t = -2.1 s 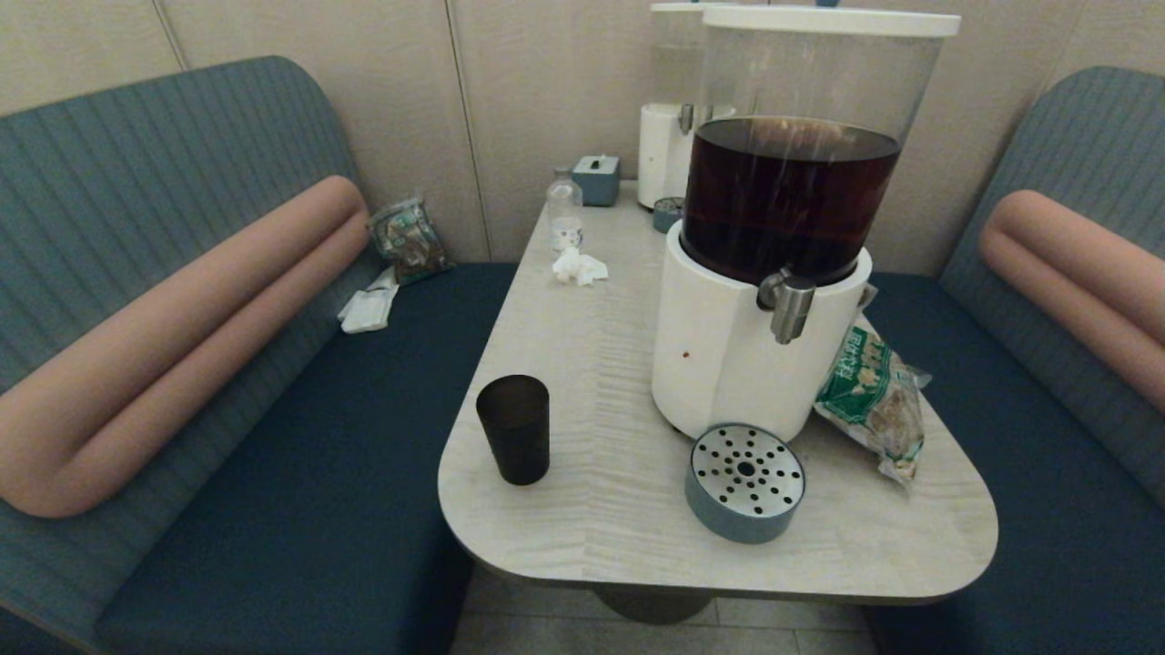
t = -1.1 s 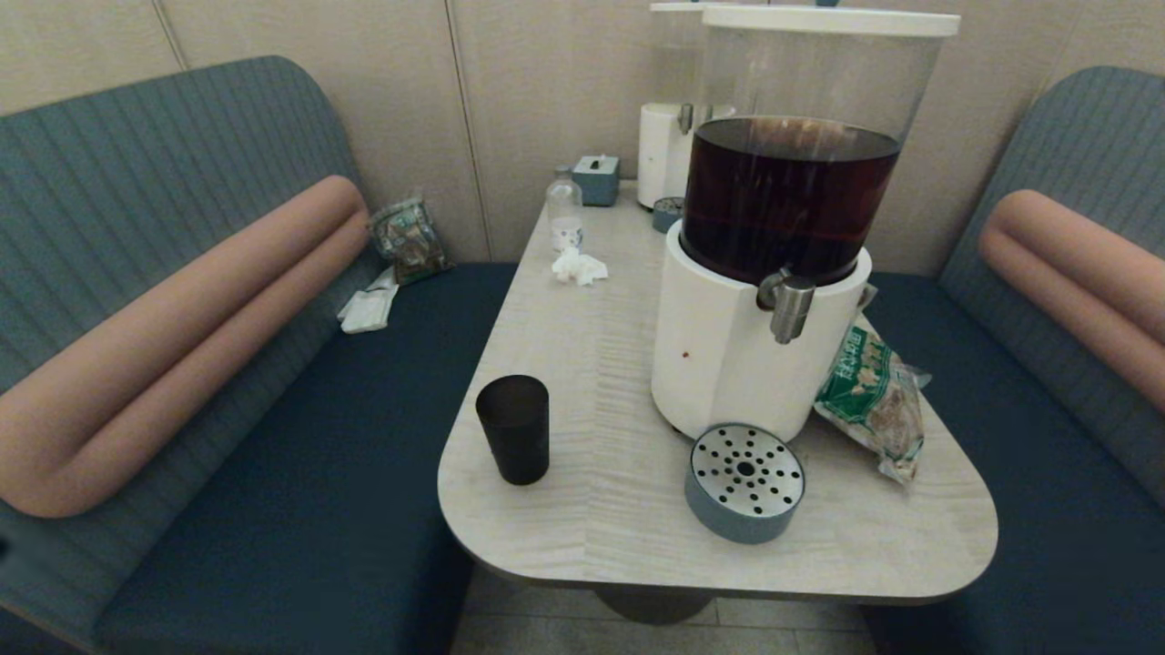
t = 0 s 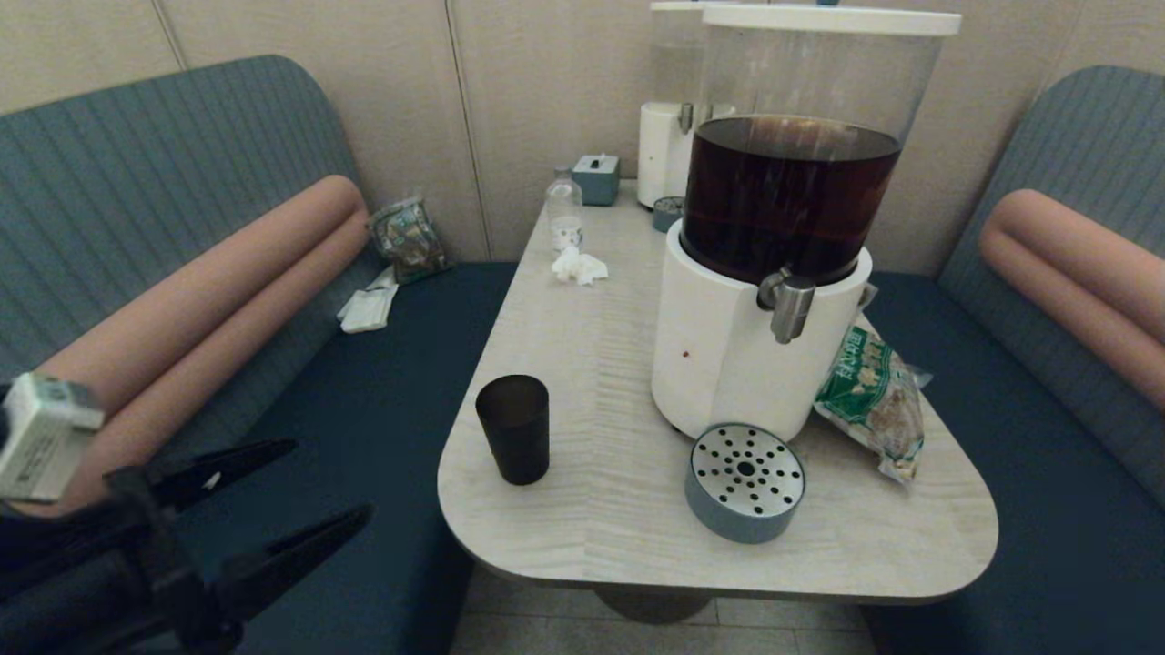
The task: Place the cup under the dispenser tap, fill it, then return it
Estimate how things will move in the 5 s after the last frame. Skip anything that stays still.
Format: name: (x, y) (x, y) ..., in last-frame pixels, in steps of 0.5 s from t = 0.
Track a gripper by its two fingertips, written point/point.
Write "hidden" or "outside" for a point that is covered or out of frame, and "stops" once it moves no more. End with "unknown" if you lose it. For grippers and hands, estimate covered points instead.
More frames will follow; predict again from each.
robot's left gripper: (289, 442)/(361, 507) (344, 375)/(396, 434) (377, 399)/(398, 461) (405, 393)/(411, 453) (421, 426)/(409, 493) (414, 353)/(416, 418) (422, 337)/(427, 405) (458, 380)/(458, 447) (482, 402)/(480, 467) (509, 402)/(512, 464) (527, 398)/(533, 460)

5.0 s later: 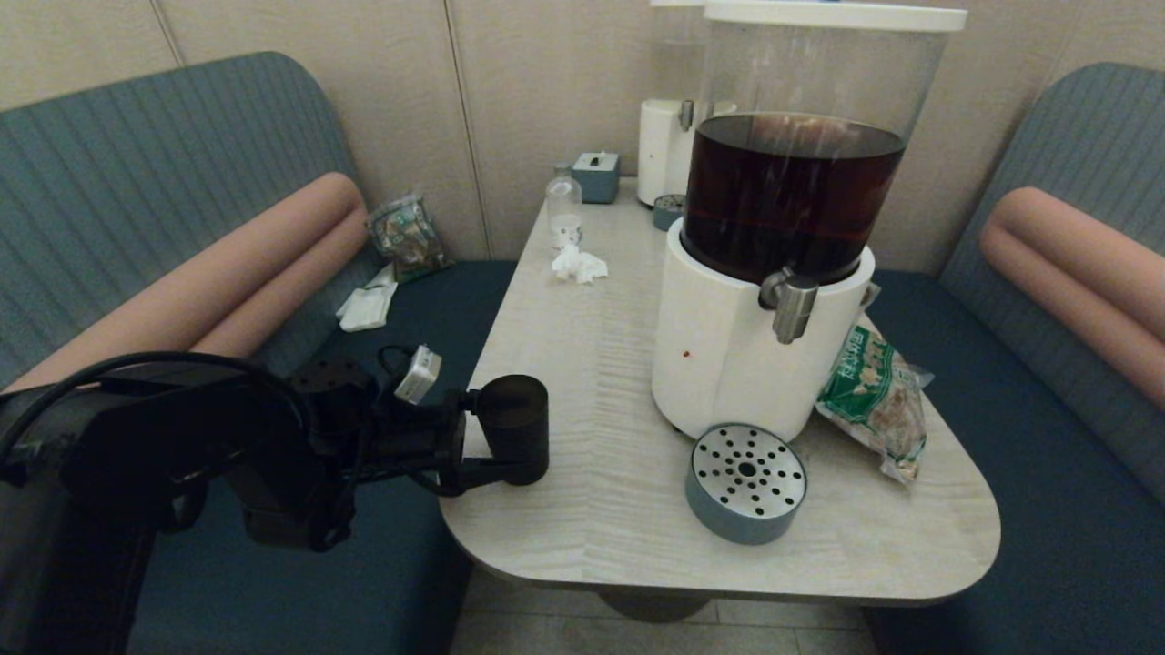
black cup: (515, 429) (515, 428) (512, 423) (524, 407) (611, 374) (686, 381) (738, 398) (754, 414) (760, 421) (762, 425) (764, 439)
robot's left gripper: (527, 398)/(533, 460) (543, 396)/(553, 452) (544, 406)/(552, 440) (551, 385)/(558, 426) (645, 340)/(663, 383) (712, 352)/(736, 394) (762, 361)/(791, 400) (768, 388)/(796, 426) (760, 384)/(797, 433) (745, 406)/(787, 460) (727, 426)/(774, 488)

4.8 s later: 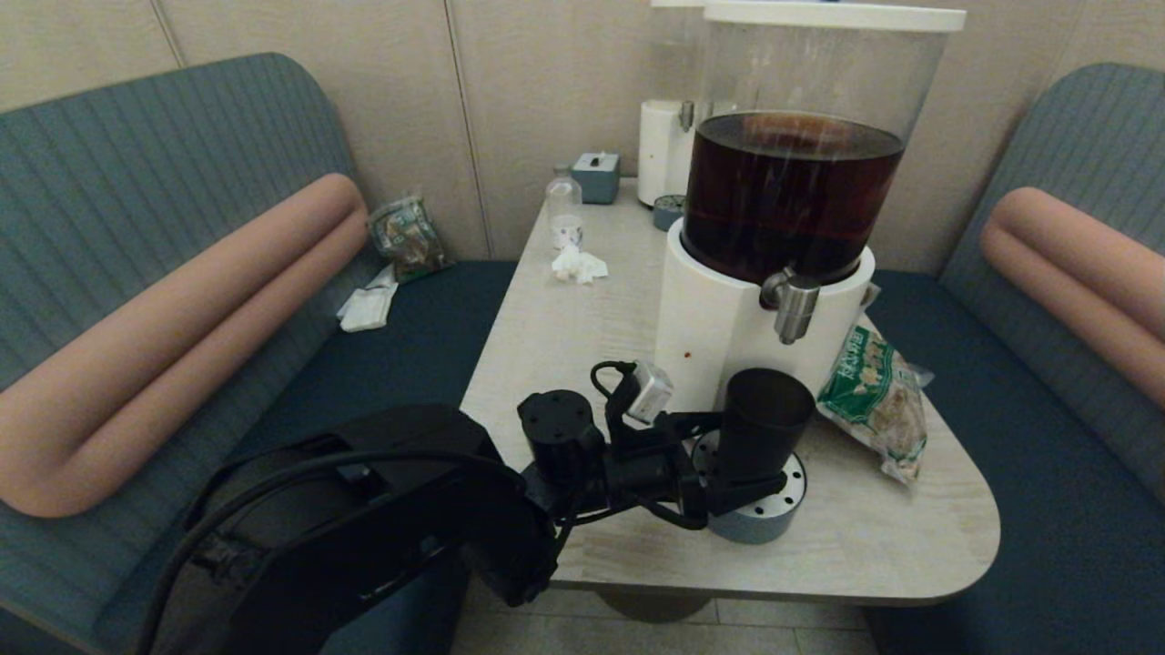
robot's left gripper: (736, 416)/(781, 476) (703, 461)/(752, 534) (641, 435)/(698, 512) (387, 248)/(415, 268) outside outside outside outside stops
robot's right gripper: outside outside outside outside outside outside outside outside outside outside (937, 224)/(939, 225)

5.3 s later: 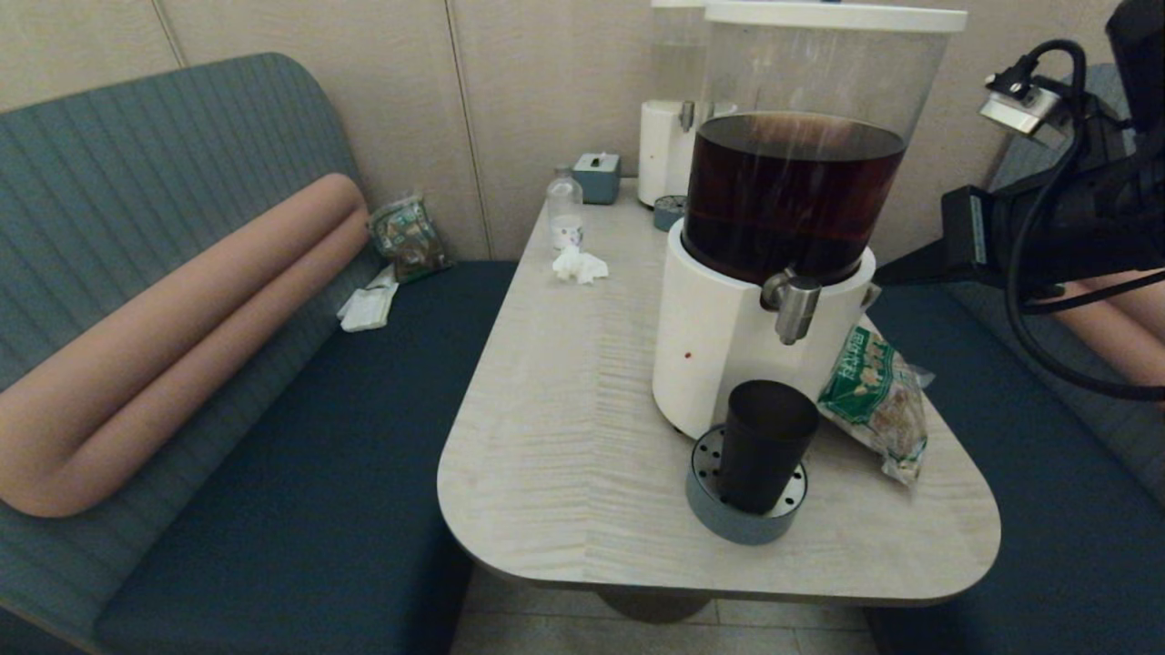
robot's right gripper: (877, 264)/(878, 265) (824, 288)/(826, 289) (812, 277)/(814, 277) (795, 272)/(797, 272) (782, 266)/(784, 267) (771, 266)/(773, 267) (765, 265)/(766, 265) (843, 211)/(845, 212) (1160, 303)/(1161, 303) outside outside

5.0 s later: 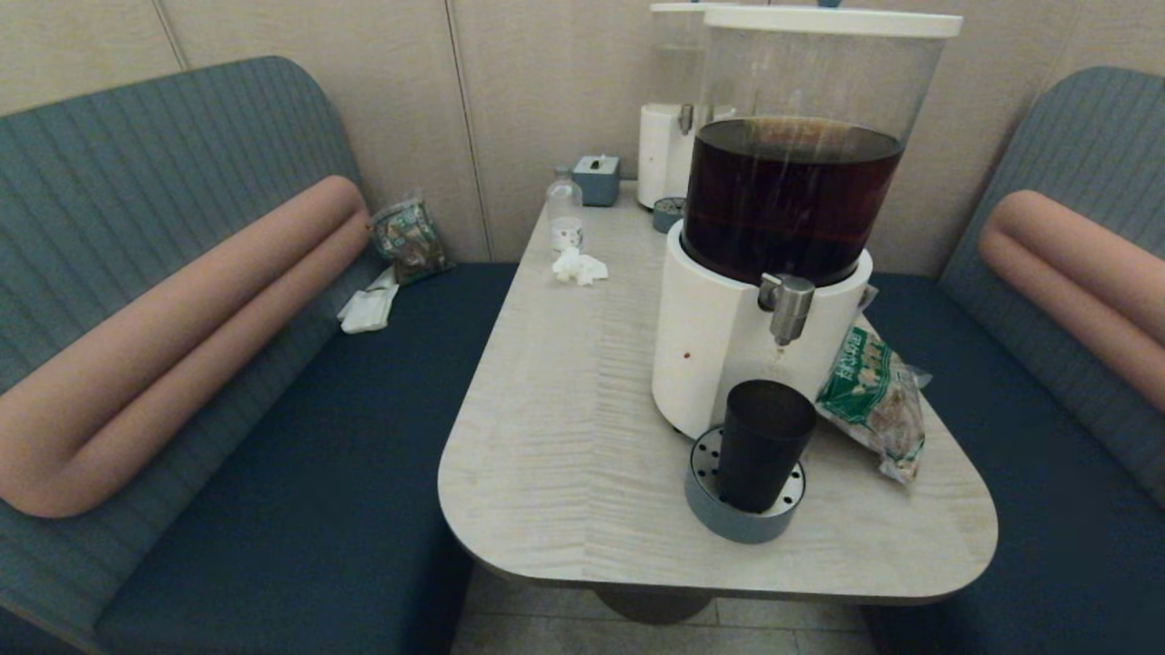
robot's left gripper: outside outside outside outside outside outside (455, 67)/(454, 64) (641, 209)/(641, 208) (719, 239)/(719, 238) (740, 260)/(740, 259) (773, 254)/(773, 253)

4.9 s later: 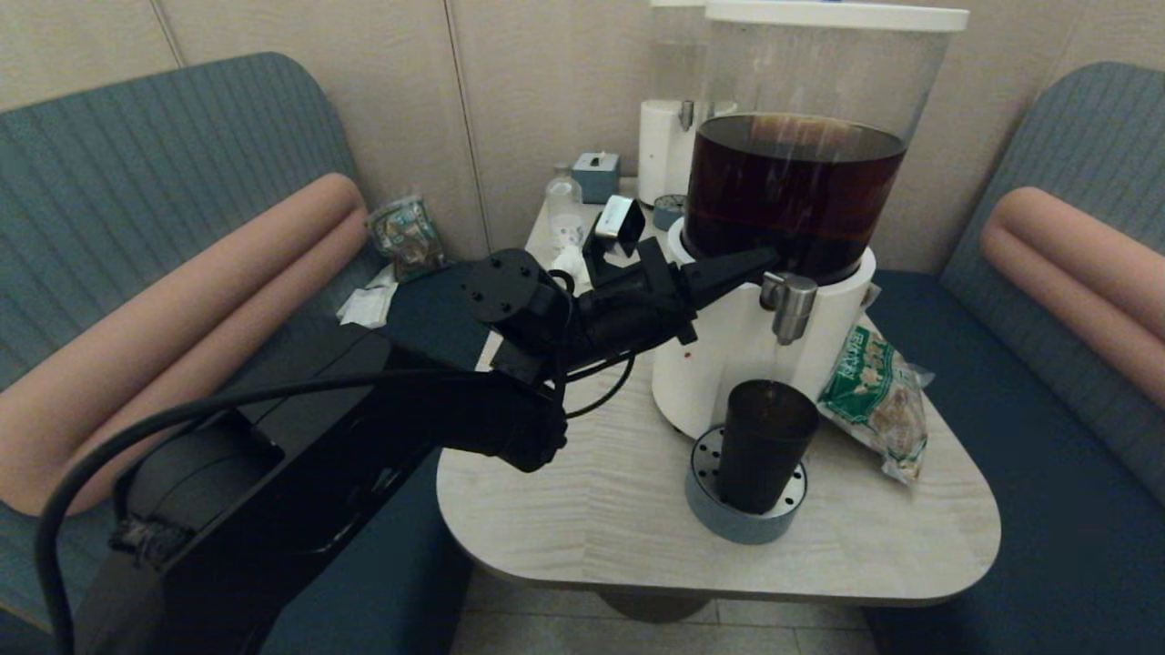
robot's left gripper: (769, 254)/(769, 252) (787, 262)/(787, 261) (792, 264)/(792, 263) (809, 264)/(809, 263) (832, 277)/(832, 276) (809, 249)/(809, 248) (793, 239)/(793, 238) (794, 247)/(794, 246) (794, 261)/(794, 260) (793, 271)/(793, 271) (807, 291)/(807, 290)

